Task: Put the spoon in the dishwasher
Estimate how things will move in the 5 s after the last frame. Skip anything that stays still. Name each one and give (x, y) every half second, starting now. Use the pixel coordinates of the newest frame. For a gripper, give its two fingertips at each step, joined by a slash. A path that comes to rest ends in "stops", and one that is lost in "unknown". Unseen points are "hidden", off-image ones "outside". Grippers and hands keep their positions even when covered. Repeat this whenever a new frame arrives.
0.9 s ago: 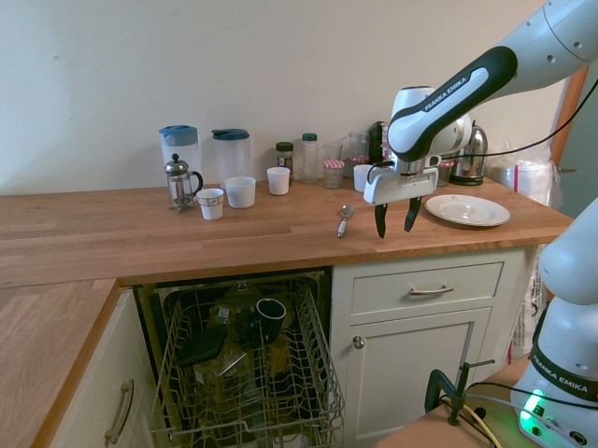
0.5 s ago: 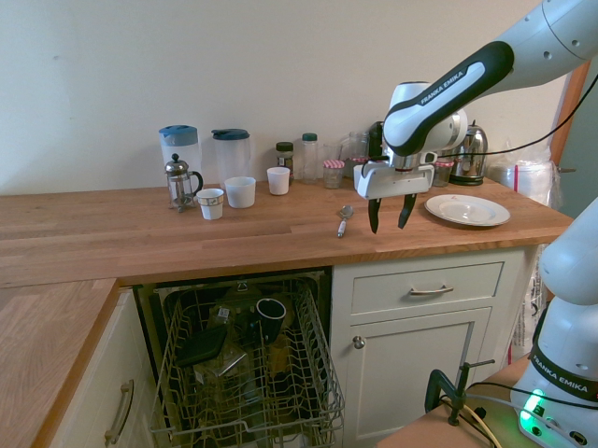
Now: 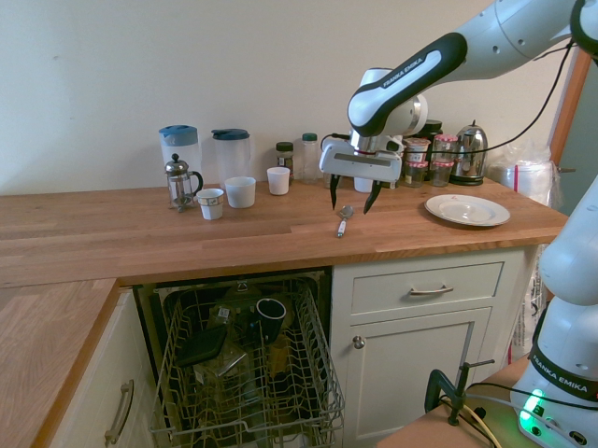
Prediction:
metal spoon with white handle: (344, 221) (344, 221) (344, 221) (344, 221) (344, 221) (344, 221) (345, 221) (345, 216) (318, 220) (283, 283) (282, 330)
robot gripper: (334, 209)/(364, 214) (324, 216)/(354, 221) (328, 217)/(356, 221) (331, 217)/(359, 220) (331, 221)/(359, 224) (338, 222)/(354, 224) (342, 222)/(350, 223) (343, 217)/(348, 218) (315, 221)/(320, 221) (279, 281)/(285, 281) (279, 327)/(284, 327)

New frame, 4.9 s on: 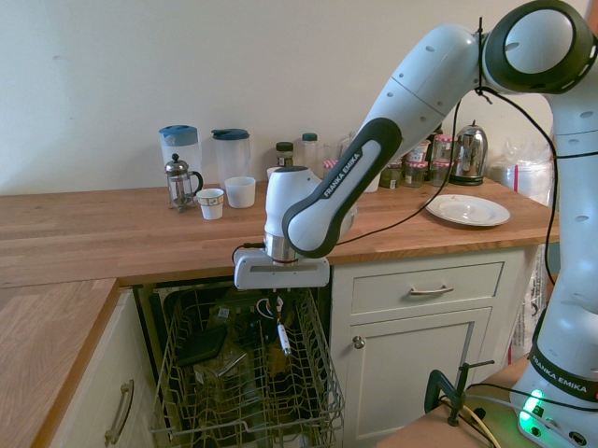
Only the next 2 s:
metal spoon with white handle: (281, 327) (289, 349) (292, 360) (286, 374) (281, 387)
robot gripper: (278, 324)/(283, 324) (285, 347)/(291, 347) (288, 359)/(293, 359) (278, 350)/(297, 350) (268, 341)/(301, 340)

